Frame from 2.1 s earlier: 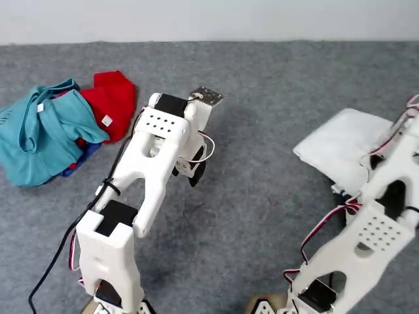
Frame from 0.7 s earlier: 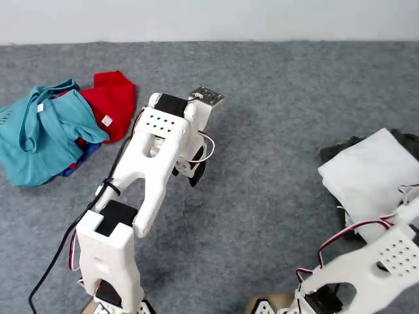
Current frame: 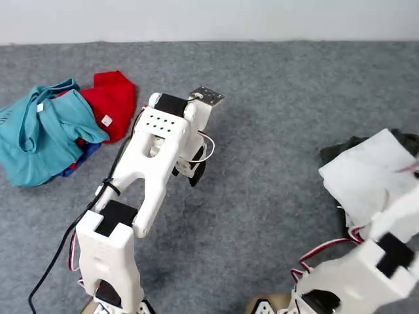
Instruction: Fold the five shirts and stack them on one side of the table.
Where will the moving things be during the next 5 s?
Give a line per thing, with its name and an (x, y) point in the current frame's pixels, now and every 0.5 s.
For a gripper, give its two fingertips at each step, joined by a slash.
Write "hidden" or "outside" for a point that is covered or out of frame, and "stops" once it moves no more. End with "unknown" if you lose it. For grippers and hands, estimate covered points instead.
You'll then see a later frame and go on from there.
teal shirt: (44, 133) (44, 133) (44, 133) (45, 133) (45, 133) (46, 132) (59, 121) (115, 118) (212, 156) (208, 165) (195, 177)
left gripper: (192, 186)/(175, 175) (192, 186)/(175, 175) (182, 177)/(164, 167) (147, 160)/(128, 153) (99, 146)/(81, 144) (50, 131)/(34, 135) (52, 108)/(44, 111) (115, 87)/(108, 87) (222, 124)/(216, 120) (181, 126)/(174, 122) (142, 155)/(133, 152)
right gripper: (385, 224)/(396, 229) (374, 198)/(389, 200) (379, 197)/(394, 198) (381, 194)/(396, 194) (367, 191)/(382, 190) (352, 188)/(368, 185) (348, 191)/(365, 188) (344, 196)/(361, 192) (343, 198)/(360, 194) (332, 200)/(349, 196) (305, 197)/(321, 190)

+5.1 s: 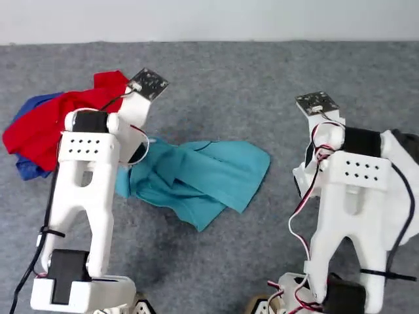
left gripper: (136, 159)/(127, 156) (130, 172)/(108, 166) (146, 205)/(127, 195) (160, 233)/(141, 218) (150, 227)/(131, 214) (151, 229)/(132, 216) (154, 236)/(135, 222) (148, 234)/(131, 221) (148, 227)/(137, 218) (147, 226)/(140, 220) (147, 226)/(140, 220)
right gripper: (302, 196)/(318, 189) (299, 202)/(314, 194) (299, 202)/(314, 194) (299, 202)/(314, 194) (299, 202)/(314, 194) (299, 202)/(314, 194) (299, 202)/(314, 194) (299, 202)/(314, 194) (297, 203)/(313, 195) (280, 207)/(296, 198) (225, 222)/(241, 209)

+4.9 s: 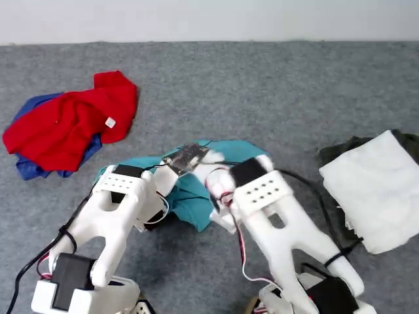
teal shirt: (190, 180) (190, 180) (190, 180) (189, 180) (193, 177) (200, 170) (203, 160) (185, 169) (171, 141) (193, 171) (195, 191)
left gripper: (147, 226)/(140, 220) (147, 226)/(140, 220) (147, 226)/(140, 220) (146, 225)/(140, 219) (136, 209)/(129, 205) (84, 163)/(75, 160) (27, 146)/(15, 140) (29, 145)/(16, 139) (40, 136)/(30, 134) (51, 157)/(41, 154) (86, 185)/(77, 182)
right gripper: (224, 222)/(239, 209) (231, 221)/(247, 208) (237, 214)/(250, 203) (245, 196)/(250, 191) (280, 145)/(287, 140) (313, 125)/(324, 121) (353, 101)/(371, 95) (322, 109)/(335, 105) (269, 66)/(279, 61) (309, 157)/(316, 155) (290, 194)/(300, 190)

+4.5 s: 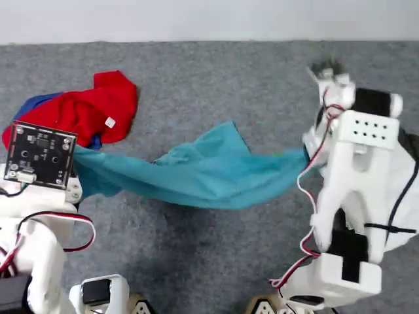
teal shirt: (193, 171) (195, 191) (196, 206) (196, 206) (195, 206) (195, 206) (195, 205) (196, 203) (200, 194) (236, 175) (245, 192)
left gripper: (51, 157)/(41, 154) (86, 185)/(77, 182) (113, 208)/(105, 205) (104, 210)/(96, 207) (90, 211)/(82, 211) (90, 211)/(82, 211) (90, 211)/(82, 211) (89, 210)/(81, 209) (84, 203)/(75, 203) (52, 156)/(20, 154) (85, 137)/(49, 134)
right gripper: (309, 157)/(316, 155) (290, 194)/(300, 190) (258, 220)/(270, 212) (178, 201)/(191, 189) (140, 195)/(153, 183) (141, 191)/(151, 182) (142, 187)/(149, 180) (155, 175)/(161, 171) (221, 130)/(228, 127) (297, 102)/(306, 99) (314, 122)/(327, 121)

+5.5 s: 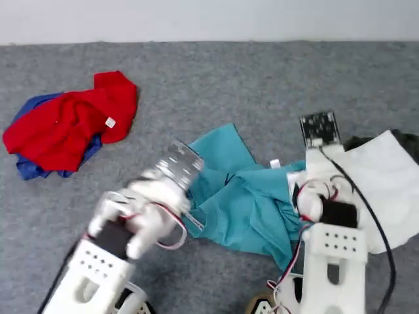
teal shirt: (239, 196) (239, 198) (240, 199) (240, 200) (235, 191) (225, 179) (221, 177) stops
left gripper: (183, 200)/(161, 186) (217, 208)/(199, 196) (250, 217)/(237, 205) (262, 216)/(252, 205) (225, 189)/(214, 180) (188, 164)/(174, 158) (195, 177)/(180, 169) (212, 203)/(197, 191) (216, 218)/(203, 206) (218, 219)/(207, 208) (225, 215)/(214, 205)
right gripper: (306, 171)/(315, 169) (319, 177)/(327, 176) (332, 183)/(340, 183) (339, 187)/(347, 188) (335, 186)/(343, 186) (326, 183)/(334, 183) (323, 183)/(331, 183) stops

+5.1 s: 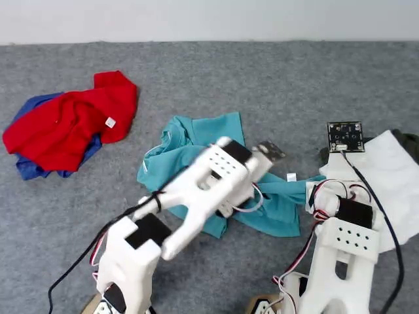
left gripper: (226, 215)/(215, 205) (187, 196)/(175, 187) (157, 167)/(143, 161) (157, 176)/(142, 168) (175, 185)/(164, 179) (173, 192)/(164, 187) (168, 194)/(160, 190) (164, 194)/(157, 189) (161, 193)/(154, 188) (161, 194)/(153, 189) (164, 197)/(157, 192)

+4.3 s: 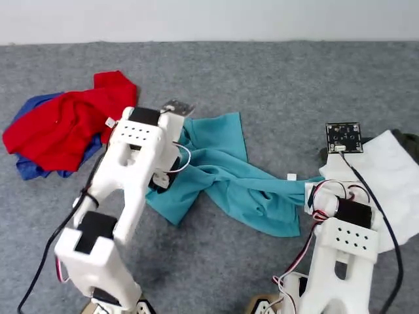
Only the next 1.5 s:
left gripper: (159, 192)/(152, 188) (163, 195)/(156, 191) (166, 198)/(160, 194) (170, 201)/(164, 197)

